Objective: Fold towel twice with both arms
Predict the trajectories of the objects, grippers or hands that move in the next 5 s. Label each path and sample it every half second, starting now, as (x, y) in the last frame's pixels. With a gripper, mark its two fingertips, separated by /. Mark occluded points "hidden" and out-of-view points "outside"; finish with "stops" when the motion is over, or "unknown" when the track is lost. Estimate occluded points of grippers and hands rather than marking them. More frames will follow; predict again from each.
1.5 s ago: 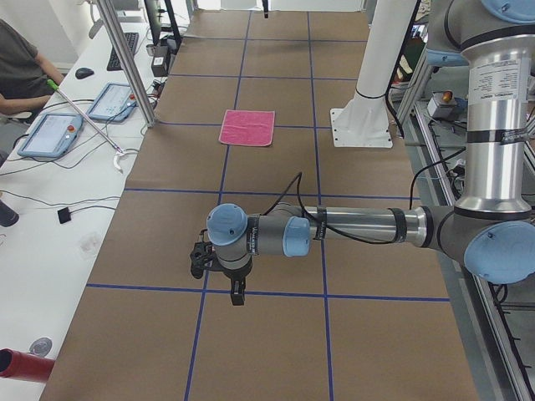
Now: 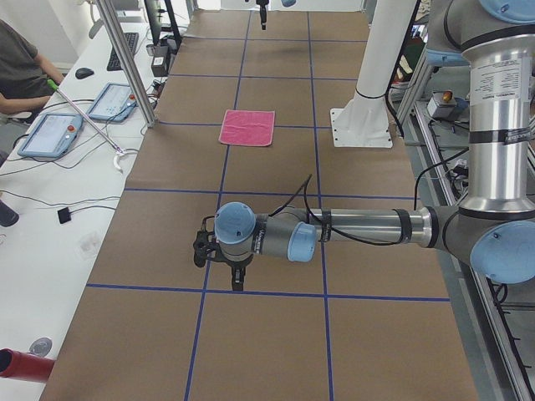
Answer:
robot's left gripper: (239, 282)/(241, 252) (233, 266)/(234, 238) (231, 251)/(231, 224) (232, 245)/(232, 219) stops
robot's right gripper: (266, 33)/(265, 28) (262, 60)/(266, 56) (266, 87)/(274, 84) (273, 104)/(282, 101) (273, 112)/(281, 110) (271, 114)/(279, 112) (270, 115)/(277, 113) stops

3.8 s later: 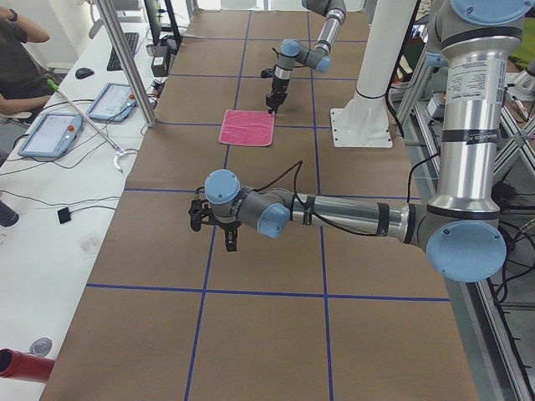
pink towel: (247, 128) (247, 128) (247, 128) (247, 128) (247, 128) (249, 127) (252, 125) (255, 123) (258, 122) (260, 120) (263, 119)
robot's left gripper: (233, 245)/(233, 219) (233, 245)/(233, 219) (233, 245)/(233, 219) (233, 245)/(233, 219) (233, 246)/(233, 219) (232, 246)/(232, 220) (230, 241)/(230, 216) (227, 213)/(224, 189) (244, 173)/(236, 154) (272, 149)/(263, 131) (287, 140)/(279, 125)
robot's right gripper: (270, 116)/(275, 114) (270, 115)/(273, 114) (270, 114)/(273, 113) (271, 114)/(273, 113) (271, 115)/(274, 114) (273, 114)/(273, 114) (273, 112)/(273, 112) (278, 107)/(278, 107) (283, 103)/(283, 103) (285, 100)/(285, 100) (286, 99)/(287, 99)

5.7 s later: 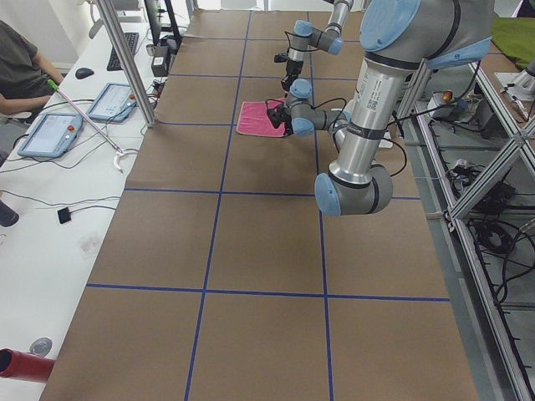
robot's left gripper: (285, 134)/(279, 125) (285, 137)/(280, 128) (286, 138)/(282, 130) (286, 137)/(283, 132) (286, 137)/(284, 133) (286, 136)/(285, 133) (285, 135)/(285, 134) (286, 132)/(286, 132) (289, 131)/(289, 130) (291, 130)/(291, 130) (295, 131)/(295, 131)

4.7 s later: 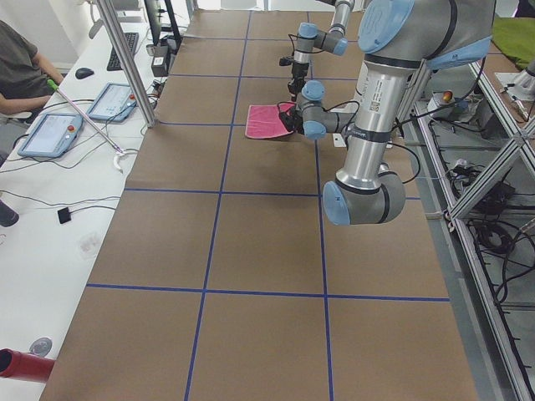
pink towel: (271, 121) (268, 122) (265, 122) (263, 122) (261, 122) stops
robot's left gripper: (295, 131)/(294, 131) (291, 131)/(291, 130) (274, 129)/(274, 129) (265, 130)/(265, 130) (259, 132)/(259, 132) (252, 133)/(252, 133) (250, 133)/(250, 132) stops
robot's right gripper: (294, 104)/(294, 104) (290, 104)/(290, 104) (277, 104)/(277, 104) (270, 104)/(270, 104) (265, 105)/(266, 105) (262, 104)/(262, 104) (260, 105)/(260, 105) stops

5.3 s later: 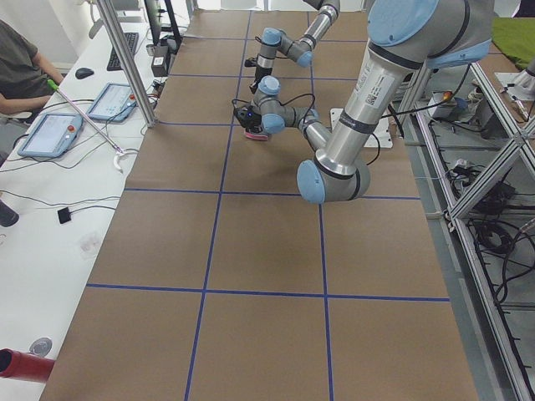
robot's left gripper: (247, 131)/(247, 131) (247, 131)/(247, 131) (247, 131)/(245, 128) (245, 133)/(238, 123) (243, 131)/(236, 121) stops
robot's right gripper: (258, 104)/(258, 104) (257, 104)/(257, 104) (256, 104)/(258, 104) (254, 104)/(260, 103) (259, 104)/(266, 103) (266, 108)/(275, 107) (266, 108)/(277, 109) (268, 110)/(278, 111) (271, 112)/(277, 112) (274, 111)/(274, 111) (274, 108)/(274, 108)

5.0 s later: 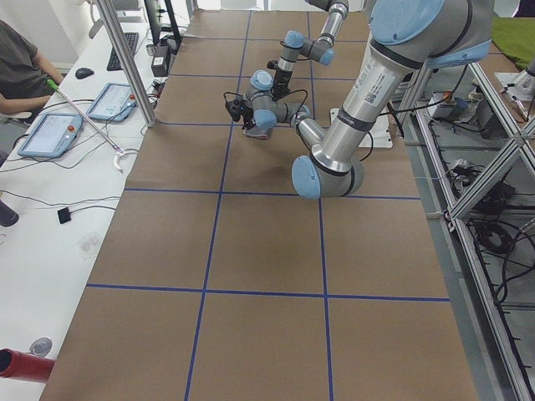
pink towel: (257, 121) (266, 118) (274, 119) (279, 120) (282, 122) (278, 122) (272, 121) (266, 120) (259, 121) (251, 123) (246, 124)
robot's left gripper: (243, 129)/(236, 118) (247, 121)/(240, 110) (256, 126)/(248, 115) (271, 130)/(265, 121) (278, 135)/(274, 128) (278, 136)/(275, 131) (276, 132)/(276, 132) (264, 126)/(264, 126) (239, 122)/(239, 122) (233, 121)/(230, 115) (244, 127)/(237, 115)
robot's right gripper: (274, 108)/(274, 108) (290, 104)/(290, 104) (302, 107)/(304, 107) (288, 98)/(299, 97) (281, 94)/(296, 93) (281, 94)/(296, 93) (281, 94)/(296, 93) (279, 93)/(294, 92) (275, 90)/(291, 90) (273, 89)/(288, 89) (268, 85)/(283, 85)

